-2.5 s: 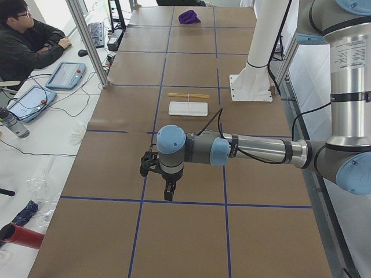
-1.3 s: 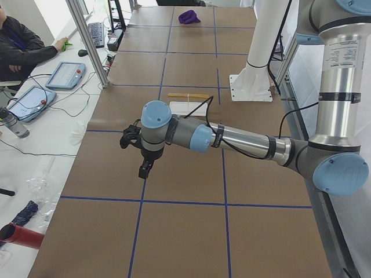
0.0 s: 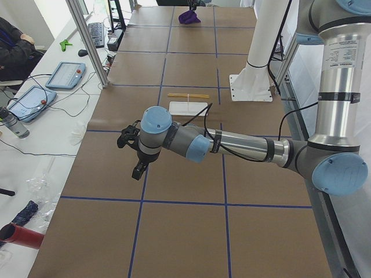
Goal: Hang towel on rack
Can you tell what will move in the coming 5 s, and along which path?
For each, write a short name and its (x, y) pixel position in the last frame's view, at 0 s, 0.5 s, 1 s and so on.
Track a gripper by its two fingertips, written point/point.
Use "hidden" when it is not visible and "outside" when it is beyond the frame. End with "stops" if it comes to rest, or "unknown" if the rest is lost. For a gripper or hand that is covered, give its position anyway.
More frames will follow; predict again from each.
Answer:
purple towel: (189, 17) (184, 18) (177, 20) (165, 26) (165, 34) (170, 45) (175, 54) (180, 56) (184, 58) (185, 57) (187, 57)
robot's left gripper: (138, 177)/(150, 159) (138, 176)/(150, 159) (136, 172)/(148, 155) (129, 145)/(140, 129) (139, 109)/(144, 93) (158, 80)/(154, 66) (168, 75)/(160, 62) (172, 72)/(163, 60) (176, 71)/(167, 59) (177, 72)/(169, 61) (175, 69)/(172, 65)
robot's right gripper: (193, 13)/(190, 10) (187, 11)/(187, 11) (174, 8)/(174, 8) (163, 13)/(163, 13) (163, 34)/(163, 34) (167, 43)/(167, 43) (174, 44)/(174, 44) (179, 47)/(179, 47) (182, 48)/(182, 47) (186, 48)/(186, 48) (187, 48)/(187, 48)

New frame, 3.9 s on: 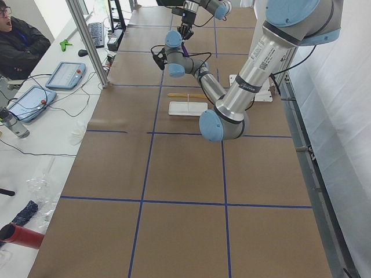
purple towel: (183, 58) (185, 57) (187, 57) (187, 58) (185, 64) (174, 81) (175, 90) (182, 94) (183, 96) (183, 98) (183, 101)
robot's left gripper: (175, 71)/(167, 59) (177, 71)/(169, 60) (176, 70)/(171, 64) (174, 67)/(174, 67) (172, 67)/(172, 67) (171, 69)/(171, 68) (174, 70)/(174, 69) (177, 84)/(177, 83) (177, 102)/(177, 102) (174, 110)/(174, 110) (172, 120)/(170, 111)
robot's right gripper: (182, 47)/(182, 47) (186, 48)/(186, 48) (187, 48)/(187, 48) (187, 48)/(187, 48) (187, 48)/(186, 48) (190, 48)/(184, 45) (184, 43)/(179, 38) (177, 37)/(171, 31) (173, 27)/(166, 21) (172, 20)/(165, 15) (173, 14)/(167, 8)

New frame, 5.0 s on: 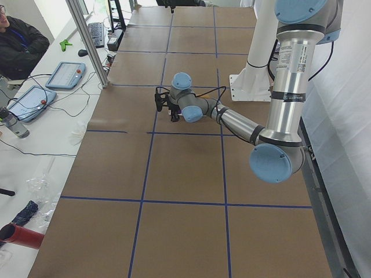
robot's left gripper: (172, 120)/(170, 111) (166, 138)/(169, 123) (155, 167)/(163, 153) (168, 194)/(174, 175) (173, 198)/(176, 179) (169, 196)/(173, 176) (166, 191)/(170, 172) stops
robot's right gripper: (173, 13)/(167, 8) (180, 5)/(178, 0) (187, 3)/outside stops

